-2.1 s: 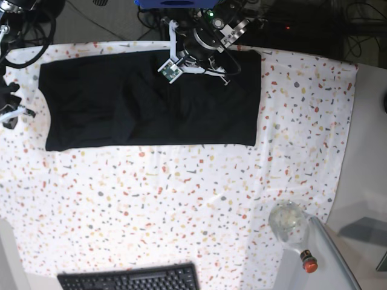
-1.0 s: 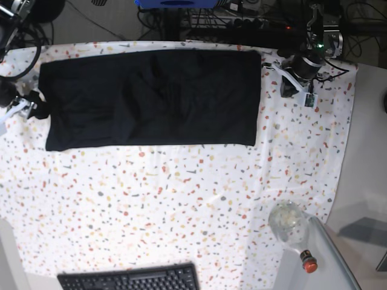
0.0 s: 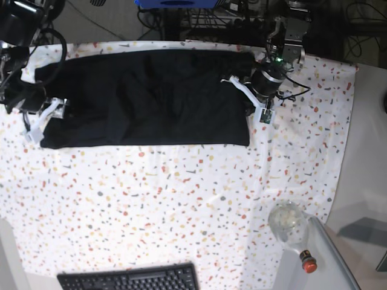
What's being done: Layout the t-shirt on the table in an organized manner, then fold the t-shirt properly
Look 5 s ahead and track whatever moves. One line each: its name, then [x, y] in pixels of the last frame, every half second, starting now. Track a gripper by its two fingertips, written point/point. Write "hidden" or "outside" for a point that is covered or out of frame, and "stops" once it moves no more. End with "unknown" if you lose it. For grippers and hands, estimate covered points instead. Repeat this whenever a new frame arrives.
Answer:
black t-shirt: [148, 98] [147, 100] [150, 99] [166, 98] [175, 98] [176, 99] [178, 99] stops
robot's left gripper: [239, 109]/[238, 109] [232, 113]/[232, 113] [215, 112]/[215, 112] [209, 111]/[209, 111] [210, 111]/[210, 111] [216, 105]/[216, 105] [296, 100]/[296, 100] [329, 90]/[329, 90] [336, 77]/[336, 77] [333, 78]/[333, 78] [331, 79]/[331, 79]
robot's right gripper: [82, 114]/[65, 111] [73, 113]/[72, 113] [91, 119]/[90, 119] [149, 107]/[148, 107] [180, 114]/[178, 115] [182, 111]/[180, 111] [212, 97]/[194, 105] [245, 81]/[226, 94] [176, 98]/[175, 99] [159, 154]/[158, 154] [212, 136]/[212, 136]

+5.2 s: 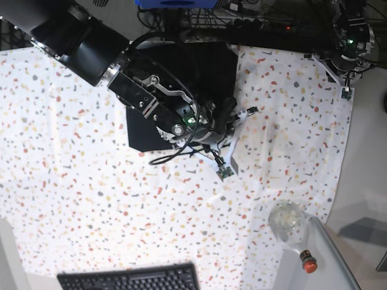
black t-shirt: [179, 97] [179, 97] [179, 97] [184, 100] [183, 107] [172, 111] [170, 112] [169, 113] [168, 111] [168, 110] [168, 108]
robot's left gripper: [331, 78]/[331, 78] [288, 96]/[288, 96] [233, 103]/[203, 97] [216, 98]/[213, 97] [208, 137]/[207, 133] [159, 139]/[159, 136] [166, 141]/[165, 138] [166, 138]/[166, 135] [166, 161]/[162, 129] [173, 184]/[170, 154] [192, 105]/[192, 105]
robot's right gripper: [231, 142]/[230, 143] [122, 147]/[121, 147] [101, 132]/[101, 132] [65, 138]/[64, 138] [39, 115]/[39, 115] [26, 99]/[26, 99] [26, 97]/[26, 96] [26, 97]/[26, 96] [27, 94]/[26, 94] [46, 99]/[46, 98] [132, 97]/[132, 97]

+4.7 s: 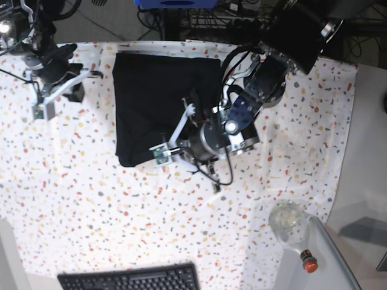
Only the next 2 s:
robot's left gripper: [183, 155]/[183, 155] [191, 89]/[191, 89] [204, 106]/[204, 105] [285, 53]/[285, 53] outside
robot's right gripper: [79, 103]/[78, 103] [137, 91]/[136, 91] [135, 86]/[135, 86] [92, 6]/[91, 6] outside

